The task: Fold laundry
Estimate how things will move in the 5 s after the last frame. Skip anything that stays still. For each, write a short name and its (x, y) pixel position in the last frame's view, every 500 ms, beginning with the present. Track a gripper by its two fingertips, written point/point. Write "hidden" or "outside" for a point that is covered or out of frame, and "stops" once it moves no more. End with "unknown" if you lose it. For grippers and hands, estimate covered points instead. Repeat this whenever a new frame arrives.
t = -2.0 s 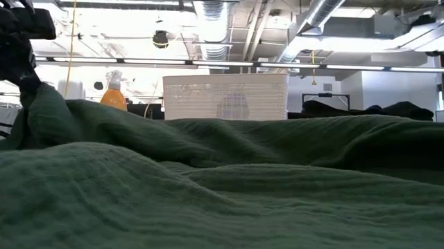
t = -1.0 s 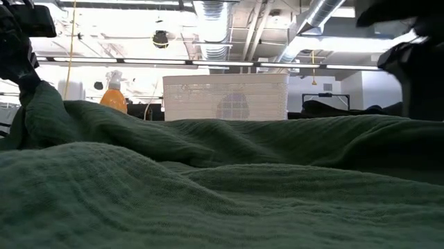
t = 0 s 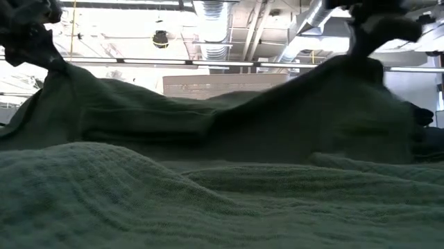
green button-up shirt: (222, 165) (221, 173) (219, 182) (219, 184) (219, 183) (219, 183) (219, 184) (219, 185) (221, 188) stops
robot's left gripper: (71, 72)/(71, 72) (63, 80)/(63, 80) (61, 98)/(61, 98) (66, 90)/(66, 90) (60, 90)/(60, 90) (43, 95)/(43, 93) (33, 49)/(31, 43) outside outside outside (0, 149)/(0, 149)
robot's right gripper: (351, 79)/(350, 79) (345, 103)/(345, 103) (374, 158)/(373, 156) (391, 133)/(389, 132) (395, 153)/(390, 149) outside/(419, 122) outside/(411, 108) outside/(381, 148) outside outside/(403, 35) (370, 179)/(370, 179)

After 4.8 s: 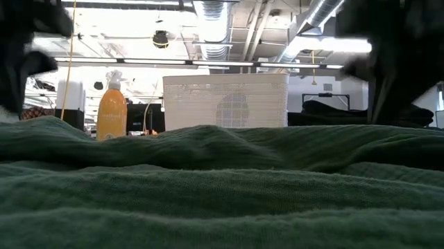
robot's left gripper: (16, 105)/(16, 105) (50, 155)/(50, 155) (93, 146)/(93, 146) (103, 150)/(103, 150) (106, 155)/(106, 155) (137, 100)/(137, 100) (4, 49)/(4, 49) outside outside outside outside
robot's right gripper: (379, 133)/(372, 133) (400, 195)/(399, 195) (438, 161)/(437, 160) (395, 157)/(394, 157) outside/(442, 191) outside outside outside outside stops

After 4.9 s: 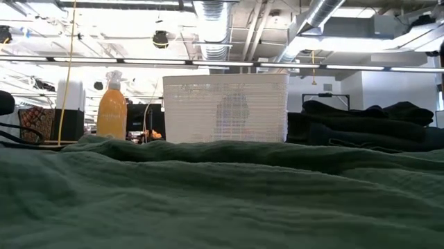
green button-up shirt: (222, 195) (232, 162) (243, 128) (228, 152) (228, 160) (229, 163) (228, 165) stops
robot's left gripper: outside (1, 85)/(1, 85) (91, 88)/(91, 88) (104, 112)/(104, 112) (114, 113)/(112, 114) (116, 111)/(111, 113) (113, 157)/(110, 157) (118, 132)/(112, 131) (127, 121)/(120, 120) (126, 123)/(119, 122) (136, 101)/(130, 100)
robot's right gripper: outside outside (436, 65)/(436, 65) (410, 138)/(408, 135) (413, 122)/(406, 112) (321, 126)/(324, 122) outside outside outside outside outside

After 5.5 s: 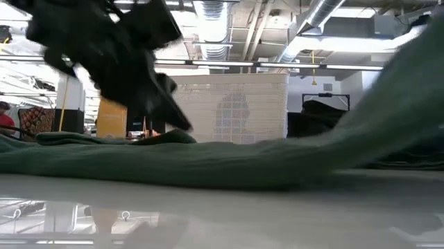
green button-up shirt: (253, 147) (232, 135) (267, 135) (237, 134) (180, 130) (123, 131) (126, 145) (128, 156) stops
robot's left gripper: (189, 118)/(183, 115) (311, 162)/(316, 167) (302, 122)/(299, 129) (126, 73)/(118, 76) (90, 61)/(85, 58) (89, 70)/(83, 69) (71, 70)/(62, 66) (72, 113)/(62, 113) (74, 113)/(64, 114) (75, 113)/(65, 114) (71, 111)/(60, 112)
robot's right gripper: outside outside outside outside (137, 32)/(139, 36) (98, 7)/(113, 39) (226, 31)/(245, 57) (257, 108)/(286, 138) (245, 112)/(273, 144) (247, 132)/(274, 159) (242, 94)/(260, 132)

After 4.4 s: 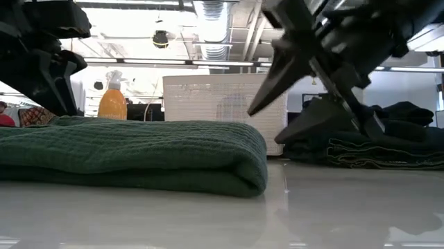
green button-up shirt: (128, 156) (128, 156) (128, 156) (128, 156) (128, 156) (128, 156) (122, 155) (107, 154) (128, 122) (151, 91) (190, 83)
robot's left gripper: (75, 113)/(65, 114) (70, 114)/(59, 115) (78, 78)/(68, 75) (89, 74)/(83, 71) (90, 84)/(84, 82) (85, 87)/(80, 84) (82, 107)/(77, 105) (82, 109)/(76, 108) (107, 17)/(96, 7) outside outside
robot's right gripper: (242, 121)/(269, 151) (243, 117)/(265, 148) outside/(246, 26) outside (321, 26)/(280, 1) (270, 153)/(240, 101) (255, 197)/(220, 145) (177, 210)/(156, 173) (170, 75)/(170, 75) outside outside

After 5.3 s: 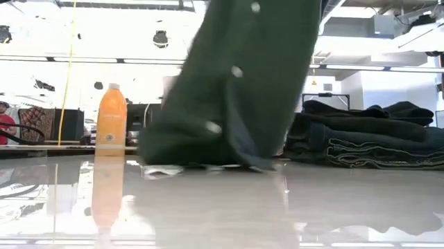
green button-up shirt: (236, 84) (280, 69) (333, 87) (356, 93) (361, 98) (361, 102) stops
robot's left gripper: outside outside outside outside outside outside outside outside outside outside (231, 73)/(236, 69)
robot's right gripper: outside outside (369, 41)/(371, 42) (425, 81)/(427, 81) (411, 95)/(419, 92) (393, 72)/(407, 70) (385, 123)/(386, 123) (362, 97)/(363, 97) (370, 83)/(370, 83) (296, 36)/(296, 37) (291, 80)/(291, 80)

